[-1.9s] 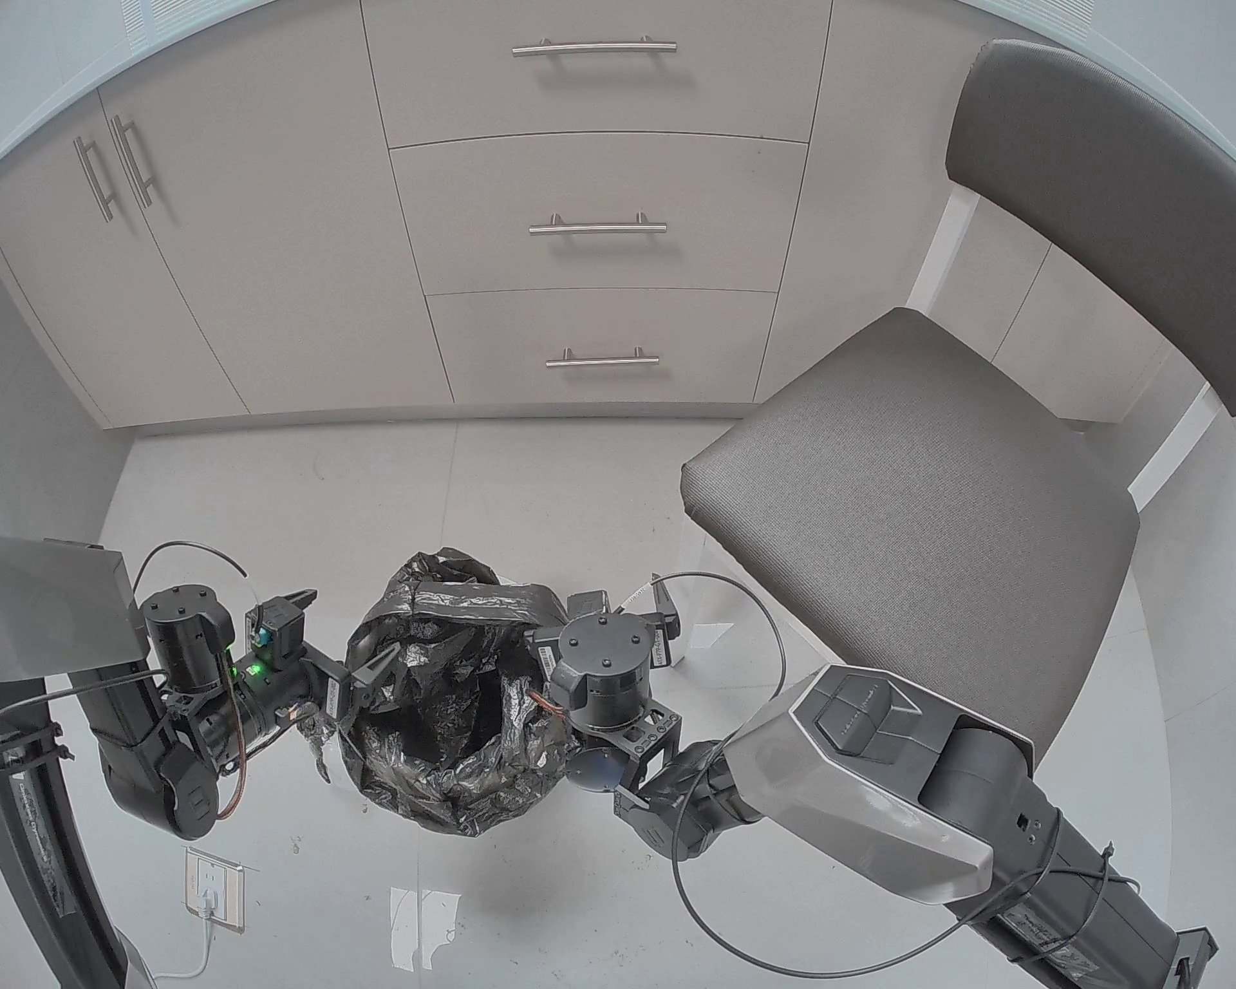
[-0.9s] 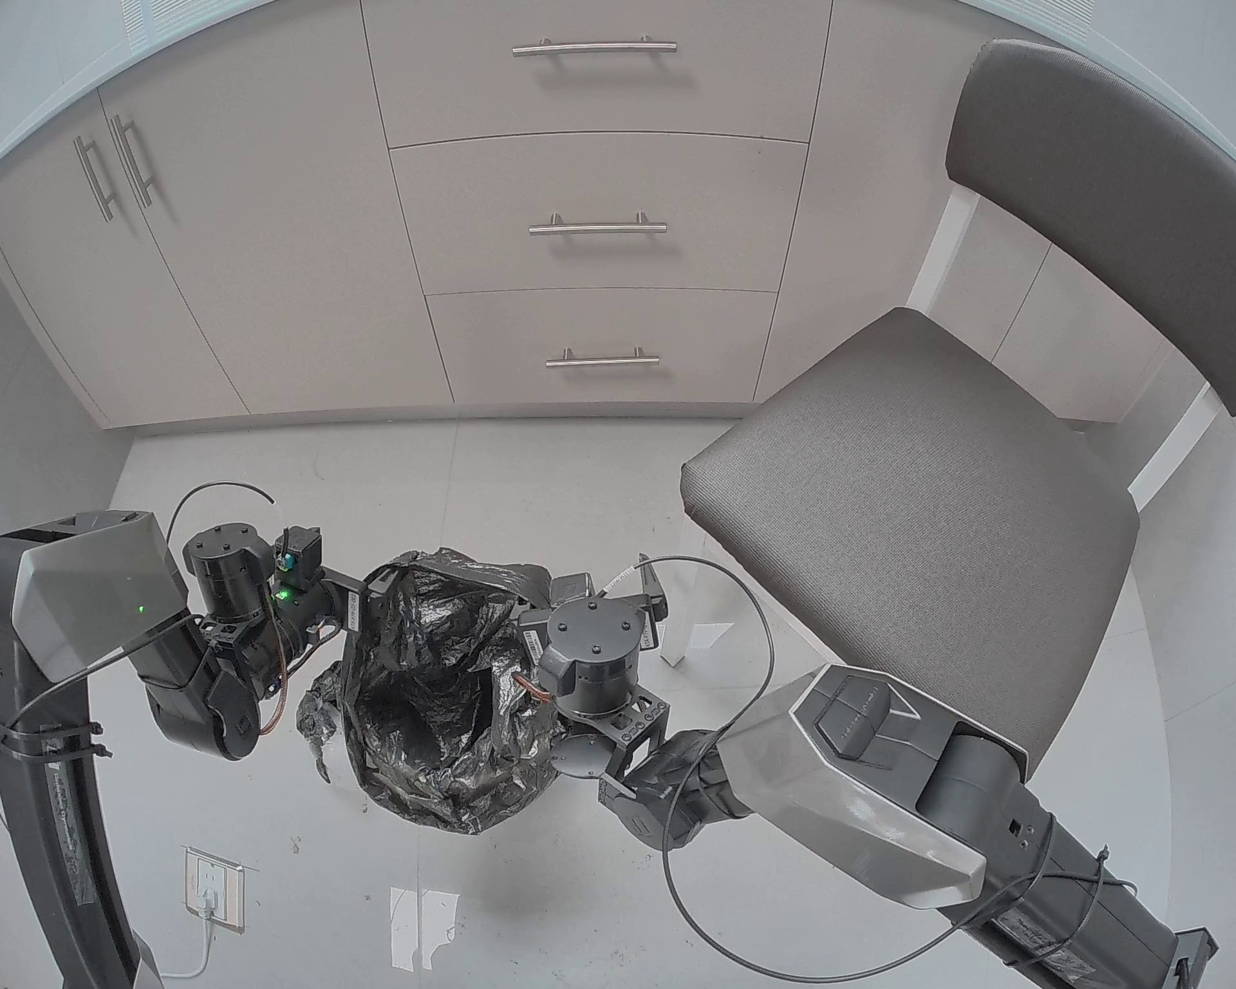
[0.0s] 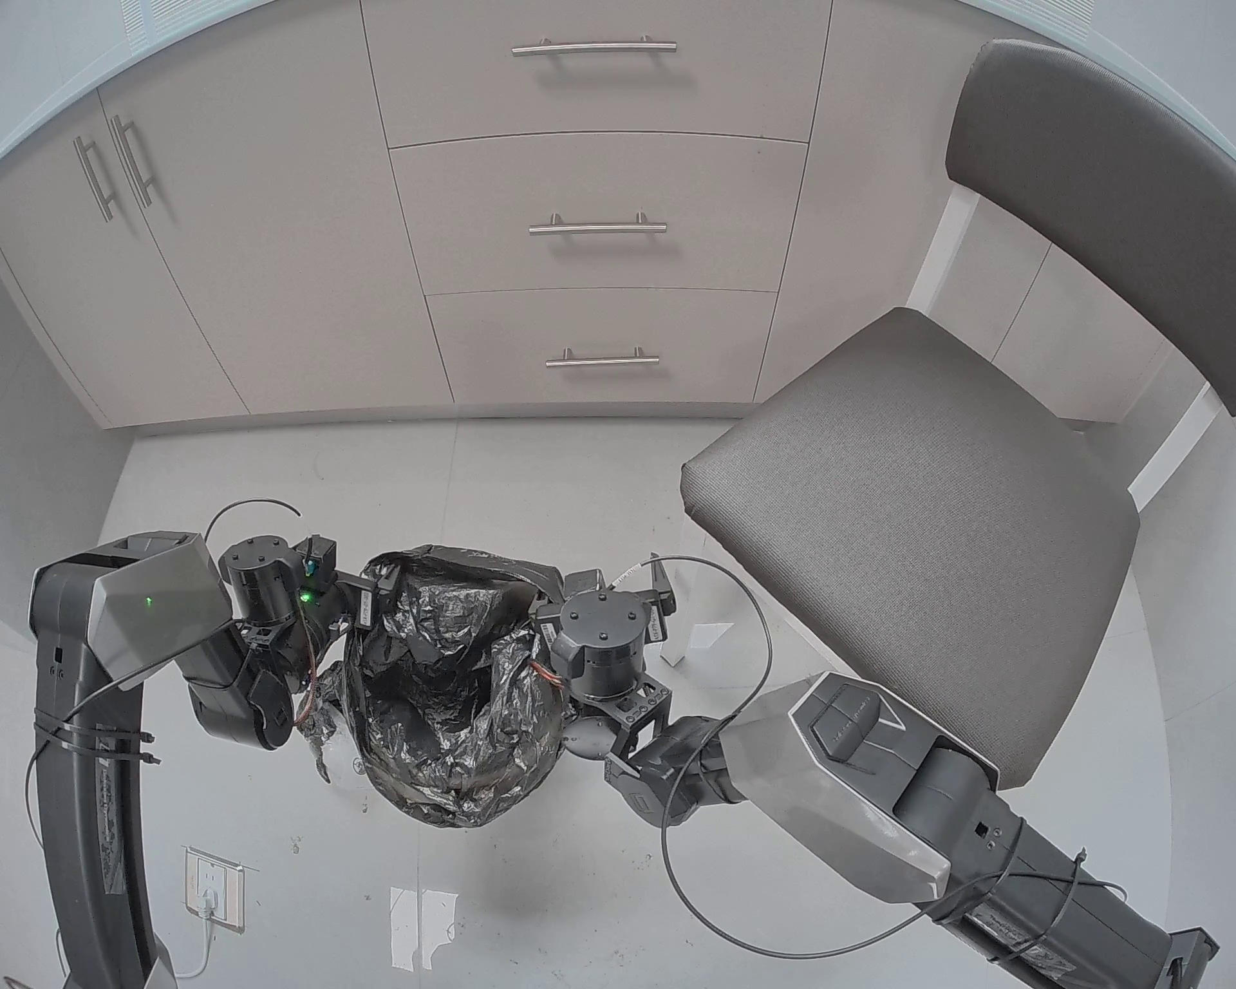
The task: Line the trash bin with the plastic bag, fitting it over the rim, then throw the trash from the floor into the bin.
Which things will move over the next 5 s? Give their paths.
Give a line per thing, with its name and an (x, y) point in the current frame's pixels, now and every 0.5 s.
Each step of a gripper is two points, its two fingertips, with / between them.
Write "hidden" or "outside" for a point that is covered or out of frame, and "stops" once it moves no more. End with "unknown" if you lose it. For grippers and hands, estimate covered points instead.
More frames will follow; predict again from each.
black plastic bin liner: (456, 684) (458, 686) (460, 688) (462, 690) (502, 707) (519, 720) (543, 752) (558, 778) (564, 788) stops
round trash bin: (460, 705) (460, 705) (462, 706) (464, 707) (502, 720) (519, 732) (543, 764) (558, 788) (564, 798) stops
robot's left gripper: (318, 540)/(394, 562) (322, 550)/(396, 571) (320, 554)/(394, 571) (335, 570)/(409, 584) (348, 591)/(420, 601) (364, 622)/(435, 635) (379, 652)/(450, 668) (388, 694)/(459, 717) (393, 698)/(465, 723) stops
robot's right gripper: (555, 568)/(650, 553) (561, 581)/(654, 566) (570, 610)/(658, 592) (571, 602)/(660, 583) (576, 578)/(667, 560) (580, 587)/(669, 567) (577, 616)/(664, 586) (565, 646)/(649, 603) (537, 681)/(621, 628) (556, 662)/(643, 611) (593, 664)/(677, 619)

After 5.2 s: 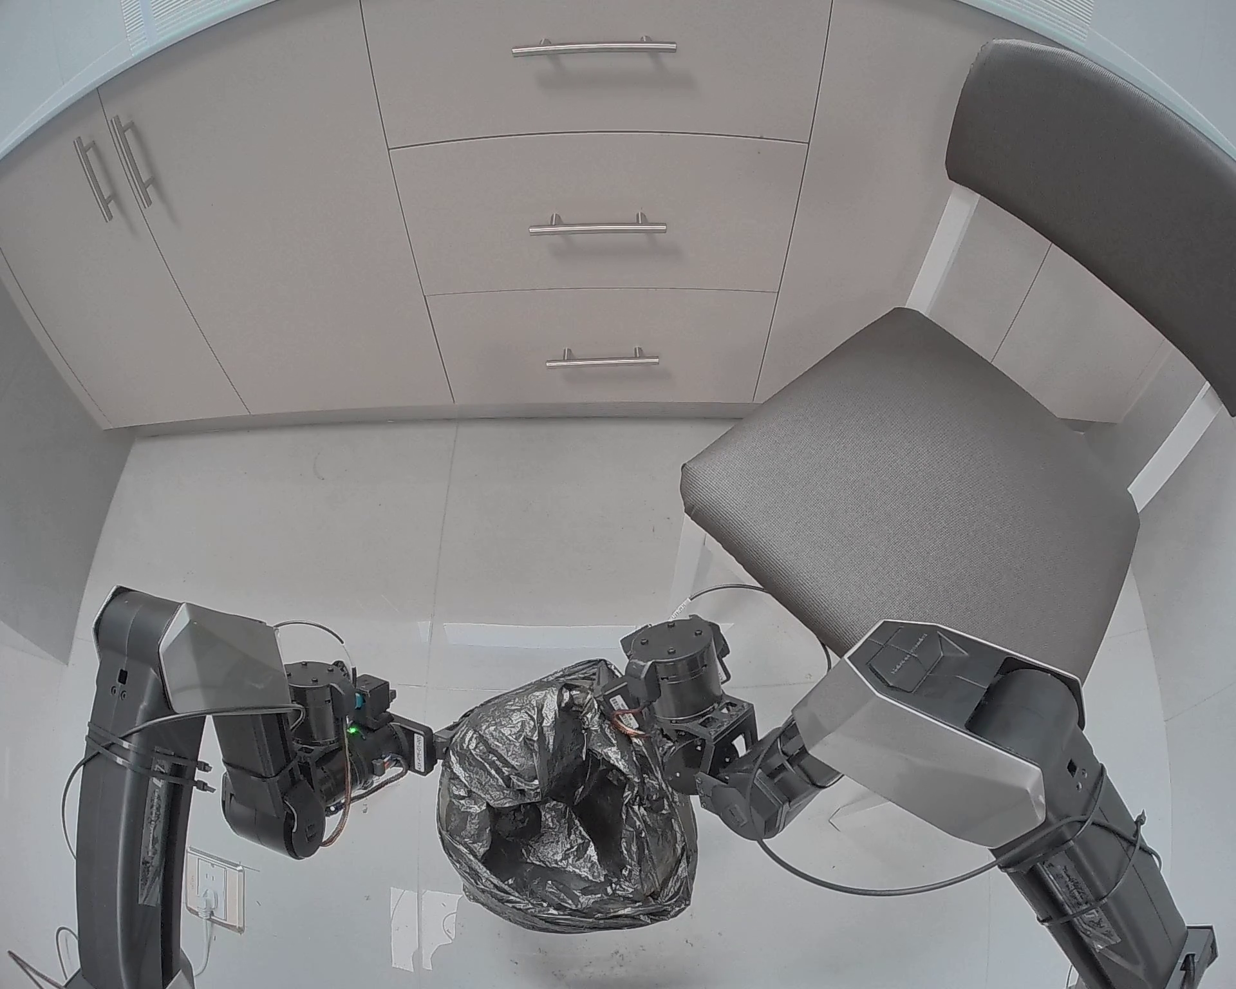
black plastic bin liner: (568, 796) (566, 796) (566, 801) (567, 806) (568, 811) (559, 796) (553, 782) (559, 773) stops
round trash bin: (568, 804) (568, 804) (568, 807) (568, 811) (568, 815) (559, 801) (553, 788) (559, 780) stops
grey padded chair with white legs: (968, 450) (968, 450) (968, 450) (968, 450) (968, 450) (968, 450) (968, 450) (968, 450) (968, 450) (992, 442) (1027, 433)
robot's left gripper: (397, 697)/(468, 721) (394, 699)/(466, 724) (376, 686)/(452, 713) (410, 706)/(488, 738) (427, 724)/(503, 765) (409, 693)/(488, 731) (414, 662)/(495, 695) (420, 672)/(503, 702) (407, 704)/(496, 733) (312, 669)/(403, 681) (216, 618)/(299, 610)
robot's right gripper: (606, 658)/(689, 615) (611, 652)/(694, 610) (549, 673)/(643, 625) (602, 728)/(697, 682) (629, 763)/(720, 718) (643, 761)/(732, 718) (647, 727)/(737, 691) (654, 724)/(744, 686) (639, 713)/(741, 666) (738, 586)/(858, 556) (906, 436)/(1014, 451)

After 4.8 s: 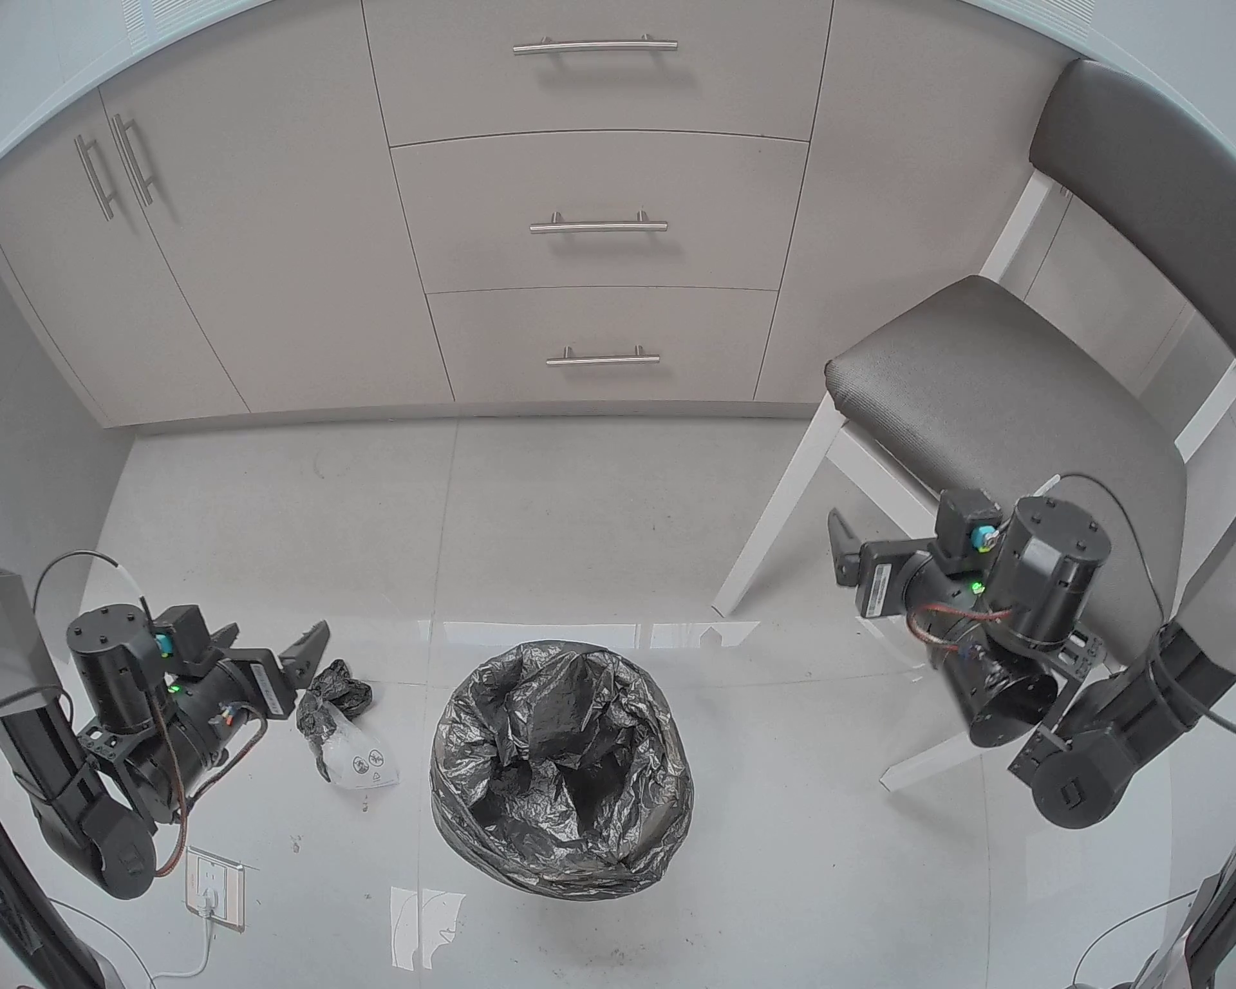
crumpled black and white plastic trash: (346, 728) (346, 728) (346, 728) (346, 728) (346, 728) (346, 728) (346, 728) (348, 754) (352, 796) (354, 802) (355, 807)
robot's left gripper: (238, 631)/(322, 627) (216, 613)/(299, 605) (219, 611)/(303, 604) (200, 596)/(280, 582) (167, 543)/(233, 517) (194, 521)/(254, 494) (219, 529)/(278, 502) (272, 726)/(333, 710) (301, 810)/(362, 799) (308, 820)/(370, 810) (336, 809)/(341, 809)
robot's right gripper: (872, 474)/(982, 474) (875, 459)/(986, 467) (852, 487)/(965, 489) (949, 359)/(1053, 391) (1006, 322)/(1101, 366) (1003, 332)/(1097, 374) (992, 351)/(1086, 391) (978, 375)/(1072, 410) (972, 383)/(1066, 417) stops

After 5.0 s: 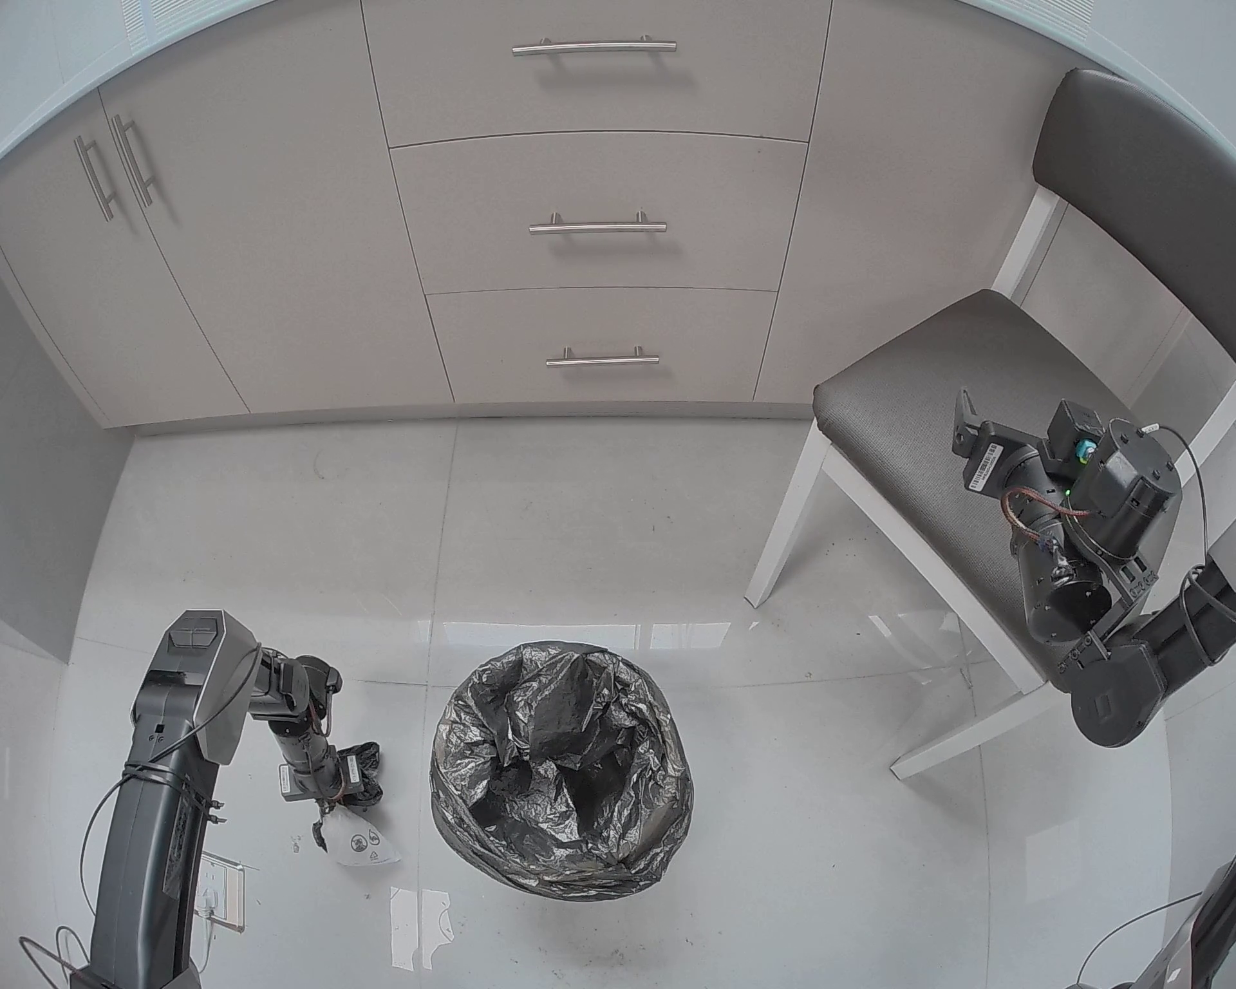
crumpled black and white plastic trash: (355, 807) (352, 753) (423, 711) (499, 739) (541, 753) (564, 752) (575, 758) (573, 770) (571, 783) stops
robot's left gripper: (336, 809)/(341, 809) (331, 756)/(337, 755) (399, 705)/(407, 704) (471, 724)/(480, 725) (521, 729)/(529, 730) (523, 737)/(546, 740) (484, 728)/(587, 739) (542, 743)/(559, 745) (574, 738)/(578, 738) (594, 771)/(598, 772) (586, 766)/(590, 767)
robot's right gripper: (972, 385)/(1065, 420) (986, 375)/(1079, 413) (1016, 363)/(1104, 411) (1024, 357)/(1111, 407) (1023, 359)/(1110, 409) (1023, 363)/(1110, 412) (1022, 367)/(1109, 415) (1022, 368)/(1109, 416) (1026, 365)/(1113, 414) stops

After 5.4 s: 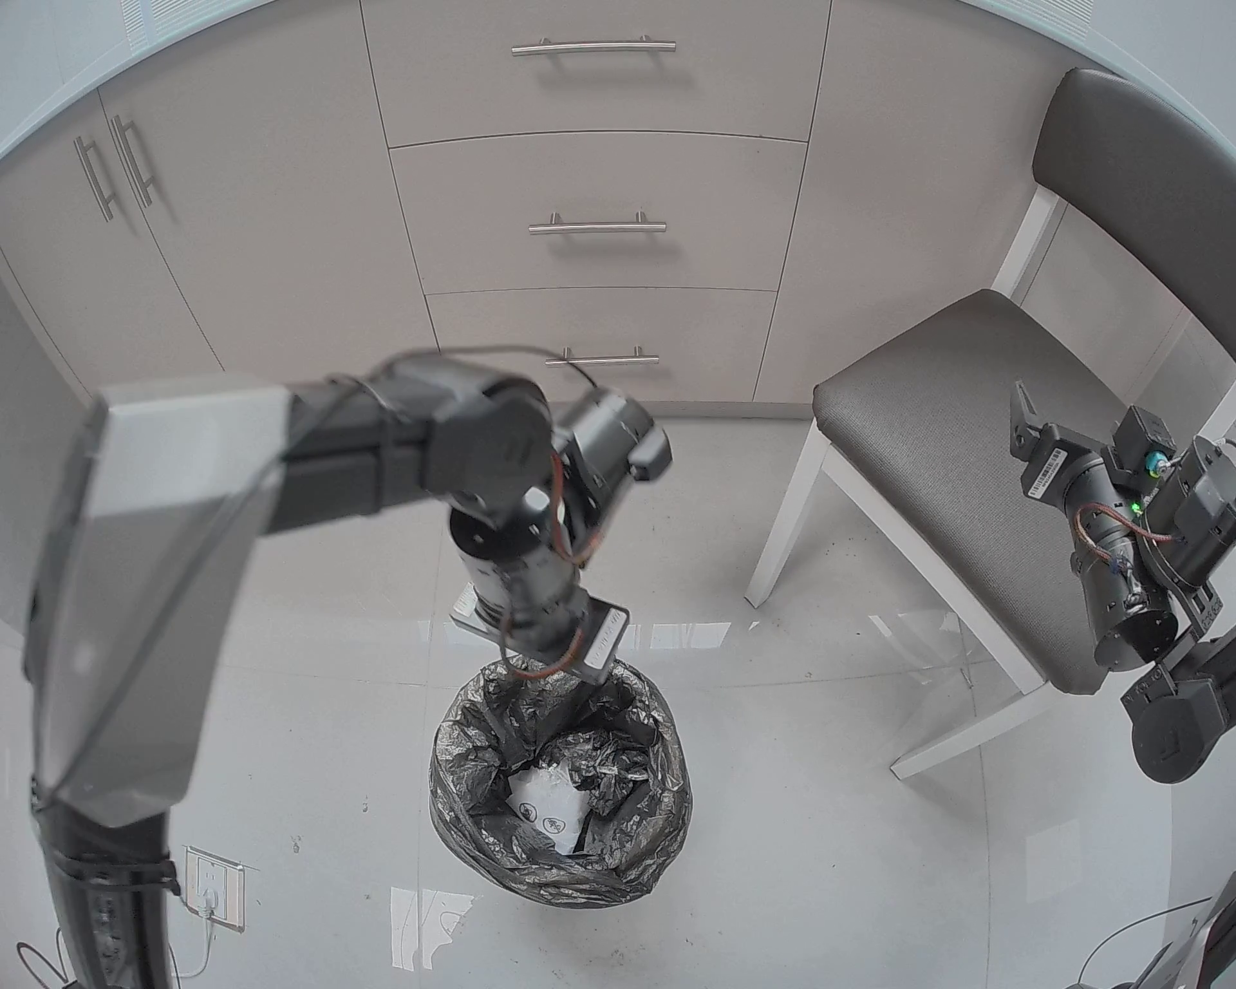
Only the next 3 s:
robot's left gripper: (550, 659)/(555, 661) (248, 549)/(254, 552) outside outside (18, 805)/(22, 807) (82, 846)/(86, 848) (83, 847)/(86, 848)
robot's right gripper: (1027, 381)/(1119, 421) (1098, 456)/(1193, 456) outside outside outside outside (1185, 808)/outside

